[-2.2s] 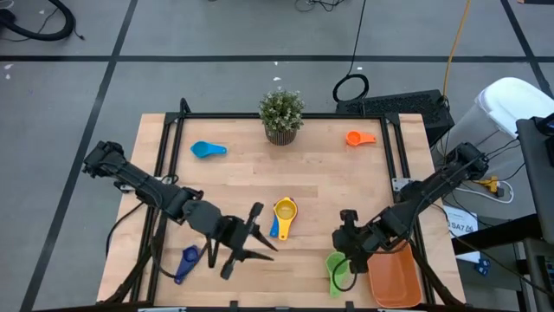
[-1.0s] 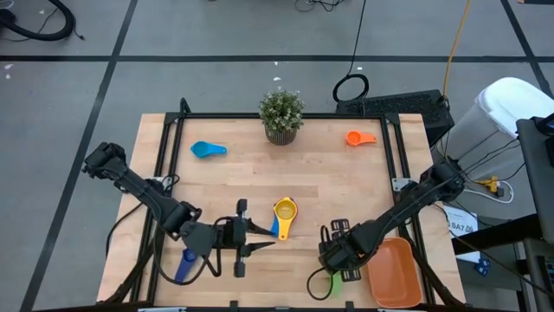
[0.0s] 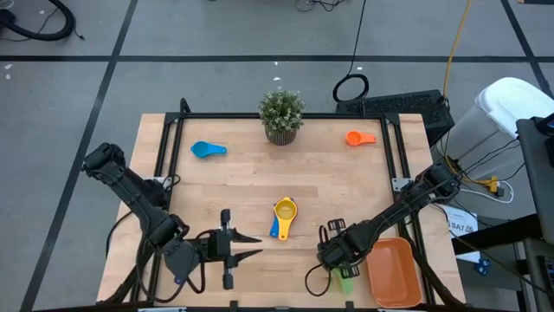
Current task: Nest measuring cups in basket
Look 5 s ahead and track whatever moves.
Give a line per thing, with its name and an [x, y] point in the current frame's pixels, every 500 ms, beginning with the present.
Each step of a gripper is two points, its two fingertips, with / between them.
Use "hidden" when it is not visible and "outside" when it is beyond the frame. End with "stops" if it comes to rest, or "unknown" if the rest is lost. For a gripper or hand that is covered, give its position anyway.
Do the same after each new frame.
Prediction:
green measuring cup: [342, 270] [335, 256] [323, 238] [313, 231] [301, 224] [293, 220] [288, 218] stops
robot's left gripper: [262, 242]/[263, 250] [260, 233]/[262, 242] stops
robot's right gripper: [336, 251]/[335, 250] [333, 241]/[333, 240] [316, 222]/[315, 221] [308, 219]/[308, 217] [297, 209]/[297, 208] [289, 204]/[289, 203] [285, 200]/[285, 199] [284, 204]/[284, 201] [281, 204]/[281, 195] [301, 163]/[303, 154] [321, 139]/[324, 130]

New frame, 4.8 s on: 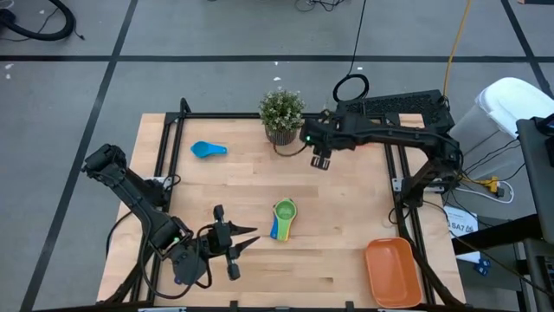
robot's left gripper: [257, 230]/[260, 238] [258, 232]/[260, 239] [261, 227]/[263, 235] [260, 219]/[263, 226] stops
robot's right gripper: [317, 145]/[320, 136] [332, 133]/[335, 124] [345, 134]/[349, 125] [353, 144]/[356, 136] [353, 145]/[357, 137] [350, 141]/[353, 134] [348, 140]/[353, 133] [348, 146]/[353, 140] [350, 147]/[353, 144] [334, 159]/[334, 158] [302, 166]/[302, 166]

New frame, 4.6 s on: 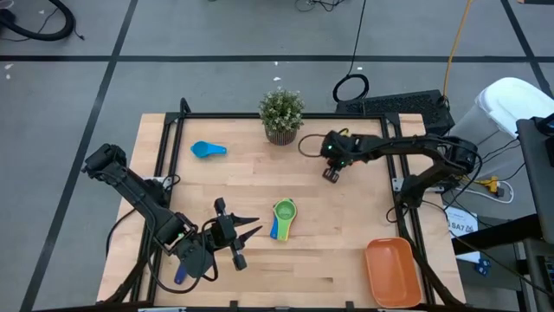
orange measuring cup: hidden hidden hidden [248, 162] [243, 166] [237, 187] [230, 195] [225, 197] [223, 200] [222, 202] [222, 207]
robot's left gripper: [260, 219]/[263, 227] [260, 218]/[263, 225] [247, 214]/[250, 221] [232, 206]/[235, 214] [215, 184]/[217, 191] [221, 183]/[223, 189] [224, 182]/[225, 188] [225, 184]/[225, 191] [227, 183]/[227, 196] [229, 185]/[226, 197] [231, 199]/[231, 200]
robot's right gripper: [327, 161]/[327, 161] [296, 166]/[296, 166] [260, 173]/[260, 173] [241, 170]/[241, 170] [236, 170]/[236, 170] [235, 196]/[235, 196] [229, 208]/[229, 208] [227, 208]/[227, 208] [224, 210]/[224, 210] stops

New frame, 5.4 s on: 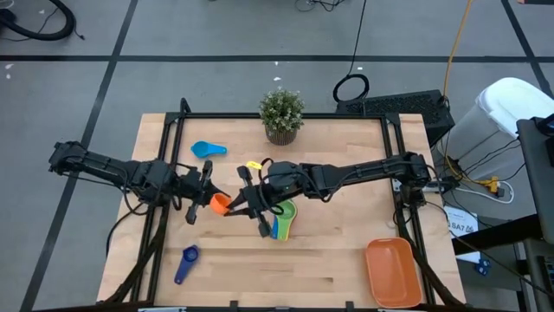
orange measuring cup: [221, 205] [222, 195] [224, 185] [216, 174] [206, 163] [198, 162] [192, 161] hidden hidden hidden hidden
robot's left gripper: [232, 198]/[232, 198] [233, 192]/[233, 193] [231, 189]/[231, 189] [219, 178]/[219, 178] [191, 169]/[191, 169] [178, 165]/[178, 165] [174, 162]/[174, 162] [170, 162]/[170, 162] [170, 160]/[171, 160] [173, 152]/[173, 152] [177, 152]/[178, 153]
robot's right gripper: [223, 210]/[222, 208] [224, 205]/[222, 197] [231, 205]/[228, 193] [263, 186]/[262, 173] [270, 193]/[269, 180] [276, 201]/[274, 188] [299, 225]/[295, 211] [328, 255]/[322, 240] [343, 250]/[337, 235] [346, 246]/[340, 232] [345, 245]/[341, 233]

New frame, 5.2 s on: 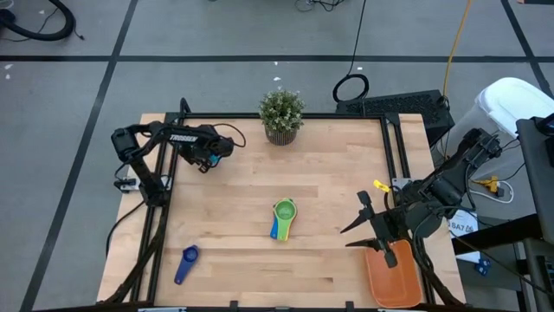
orange measuring cup: hidden hidden hidden [197, 147] [197, 147] [197, 147] [197, 148] [200, 151] [211, 161] stops
light blue measuring cup: [206, 151] [205, 153] [203, 155] [203, 155] [203, 155] [203, 155] [203, 155] [207, 156] [219, 157] stops
robot's left gripper: [180, 155]/[181, 156] [178, 152]/[184, 158] [178, 152]/[184, 158] [188, 138]/[193, 146] [214, 133]/[220, 141] [191, 125]/[198, 132] [183, 137]/[190, 143] [186, 142]/[193, 148] [188, 147]/[195, 154] [197, 145]/[202, 152] [208, 148]/[213, 156]

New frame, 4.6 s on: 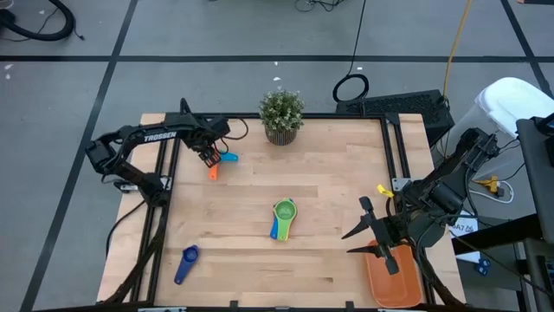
orange measuring cup: [213, 163] [213, 163] [214, 165] [220, 177] [225, 191] [230, 205] [233, 212] [236, 215] [239, 214] stops
light blue measuring cup: [220, 156] [219, 155] [219, 156] [224, 168] [231, 185] [239, 203] [243, 212] [244, 215] stops
robot's left gripper: [199, 145]/[205, 152] [207, 150]/[212, 157] [210, 153]/[215, 160] [218, 163]/[222, 171] [225, 181]/[228, 189] [234, 191]/[237, 200] [238, 195]/[241, 204] [238, 196]/[241, 205] [230, 187]/[233, 197] [210, 202]/[214, 211] [235, 224]/[237, 233]
robot's right gripper: [347, 251]/[343, 239] [347, 251]/[343, 239] [345, 250]/[341, 238] [343, 248]/[339, 236] [340, 244]/[336, 232] [337, 239]/[333, 227] [334, 241]/[331, 229] stops

